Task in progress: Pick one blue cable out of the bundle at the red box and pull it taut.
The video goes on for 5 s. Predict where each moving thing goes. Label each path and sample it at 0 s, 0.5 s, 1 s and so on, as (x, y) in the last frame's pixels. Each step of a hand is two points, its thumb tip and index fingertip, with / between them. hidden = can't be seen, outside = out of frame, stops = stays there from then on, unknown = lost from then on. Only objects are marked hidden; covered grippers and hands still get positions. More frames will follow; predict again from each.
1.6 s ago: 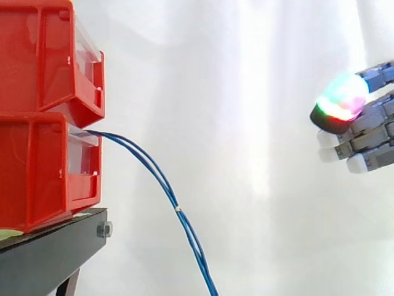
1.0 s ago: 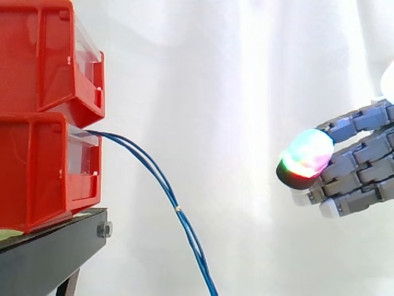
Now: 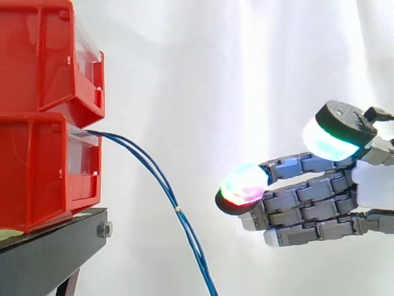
blue cable bundle: (172, 196) (172, 196) (172, 196) (172, 196) (172, 196) (174, 196) (179, 195) (185, 194) (193, 192) (199, 190) (201, 192)
right robot hand: (315, 134)/(236, 194) (291, 165)/(217, 220) (263, 198)/(192, 249) (220, 224)/(158, 273) (195, 196)/(152, 240) (193, 200)/(153, 240) (193, 204)/(160, 240) (199, 207)/(168, 241) (213, 209)/(179, 241) (213, 191)/(190, 242) (207, 195)/(191, 241)

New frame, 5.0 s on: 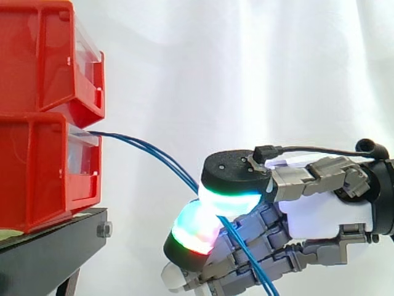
blue cable bundle: (201, 192) (207, 189) (213, 186) (221, 179) (223, 176) stops
right robot hand: (207, 195)/(191, 241) (211, 185)/(196, 233) (214, 175)/(201, 225) (216, 164)/(204, 212) (224, 166)/(203, 204) (228, 169)/(202, 205) (216, 154)/(203, 204) (217, 155)/(203, 204) (218, 147)/(201, 205) (224, 158)/(201, 205) (218, 161)/(203, 204)

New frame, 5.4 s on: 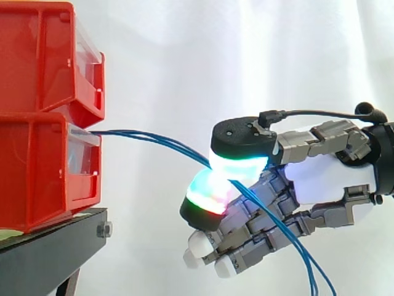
right robot hand: (218, 160)/(206, 202) (217, 159)/(202, 201) (215, 158)/(199, 200) (215, 158)/(200, 201) (215, 157)/(201, 201) (215, 158)/(202, 201) (217, 162)/(203, 202) (219, 165)/(203, 203) (221, 170)/(204, 203) (221, 168)/(203, 203) (219, 158)/(203, 202)

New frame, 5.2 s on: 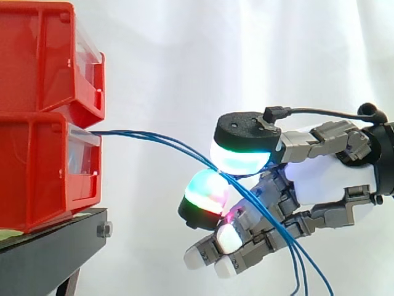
blue cable bundle: (223, 175) (219, 175) (216, 180) (214, 180) (211, 183) (211, 183) (214, 182) (216, 181) (219, 180) stops
right robot hand: (219, 154)/(203, 201) (213, 160)/(203, 202) (213, 169)/(203, 210) (219, 179)/(203, 212) (213, 162)/(202, 215) (214, 169)/(203, 216) (213, 164)/(203, 213) (213, 159)/(203, 211) (212, 154)/(203, 208) (215, 159)/(203, 207) (219, 165)/(204, 206)

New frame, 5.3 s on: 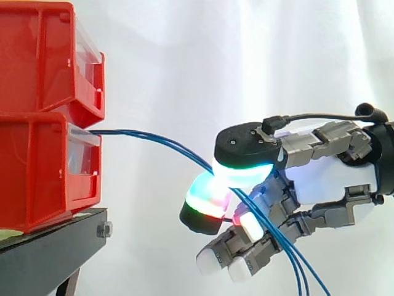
blue cable bundle: (220, 177) (224, 178) (225, 178) (226, 177) (226, 176) (227, 176) (229, 176) (227, 178) (224, 179) (220, 179) (222, 176)
right robot hand: (220, 169)/(204, 205) (218, 165)/(204, 204) (217, 164)/(203, 203) (216, 163)/(204, 203) (215, 160)/(205, 202) (213, 154)/(207, 200) (213, 154)/(209, 201) (216, 158)/(209, 205) (224, 169)/(206, 207) (232, 172)/(203, 207) (221, 162)/(206, 205)

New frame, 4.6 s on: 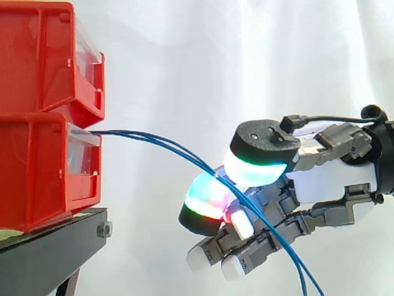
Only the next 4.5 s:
blue cable bundle: (220, 179) (223, 176) (223, 175) (225, 174) (226, 175) (224, 172) (224, 170) (223, 166) (227, 165) (233, 164)
right robot hand: (232, 164)/(203, 207) (218, 162)/(207, 205) (224, 170)/(207, 203) (222, 144)/(207, 200) (219, 158)/(207, 201) (219, 158)/(204, 197) (220, 156)/(202, 193) (220, 154)/(200, 188) (229, 159)/(202, 186) (239, 167)/(204, 185)

